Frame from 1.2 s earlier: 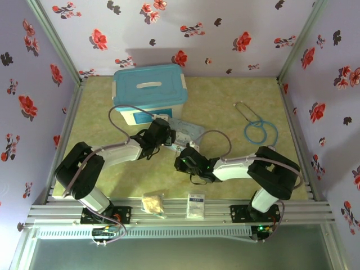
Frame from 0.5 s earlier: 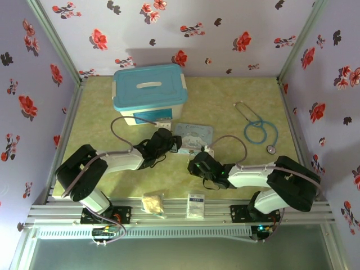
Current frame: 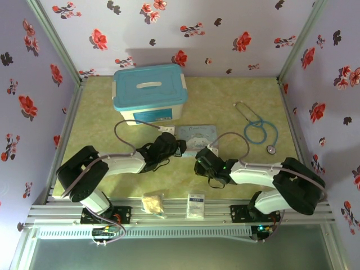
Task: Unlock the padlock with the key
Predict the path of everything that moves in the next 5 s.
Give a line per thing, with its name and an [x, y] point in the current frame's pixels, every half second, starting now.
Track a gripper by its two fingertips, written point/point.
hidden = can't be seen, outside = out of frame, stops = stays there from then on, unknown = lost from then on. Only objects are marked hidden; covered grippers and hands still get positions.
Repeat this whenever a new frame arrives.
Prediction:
light blue cartoon tin box: [197, 141] [201, 142] [204, 142] [207, 141] [207, 141] [209, 140] [212, 139] [210, 138] [203, 133] [196, 130] [196, 130]
brass long-shackle padlock: [198, 163] [203, 165] [208, 164] [212, 162] [213, 162] [215, 159] [219, 157] [223, 156] [224, 158] [226, 159] [227, 159]
small metal key: hidden [204, 176] [205, 175] [208, 174] [209, 172] [210, 169] hidden hidden hidden hidden hidden
robot's left gripper: [179, 143]/[185, 143] [183, 146]/[188, 146] [186, 147]/[191, 147] [188, 146]/[193, 146] [192, 135]/[204, 135] [190, 137]/[202, 140] [195, 135]/[206, 141] [194, 135]/[206, 140] [182, 126]/[194, 131] [175, 122]/[188, 128] [172, 115]/[188, 122]
robot's right gripper: [198, 166]/[201, 167] [204, 168]/[206, 168] [209, 165]/[211, 166] [212, 162]/[213, 163] [212, 162]/[213, 163] [213, 160]/[215, 161] [220, 154]/[221, 155] [223, 150]/[225, 151] [220, 159]/[221, 160] [221, 160]/[223, 161] [226, 159]/[231, 161]

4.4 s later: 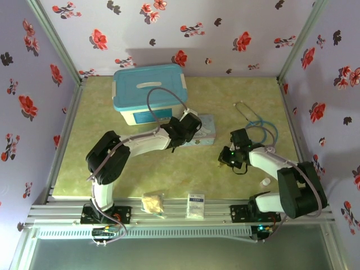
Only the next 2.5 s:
robot's left gripper: [176, 122]/[189, 129] [174, 116]/[189, 124] [152, 121]/[172, 128] [102, 135]/[124, 133] [91, 136]/[111, 132] [93, 126]/[113, 123]
robot's right gripper: [221, 160]/[223, 161] [225, 159]/[229, 161] [228, 149]/[241, 153] [248, 136]/[266, 141] [251, 124]/[268, 131] [246, 124]/[264, 129]

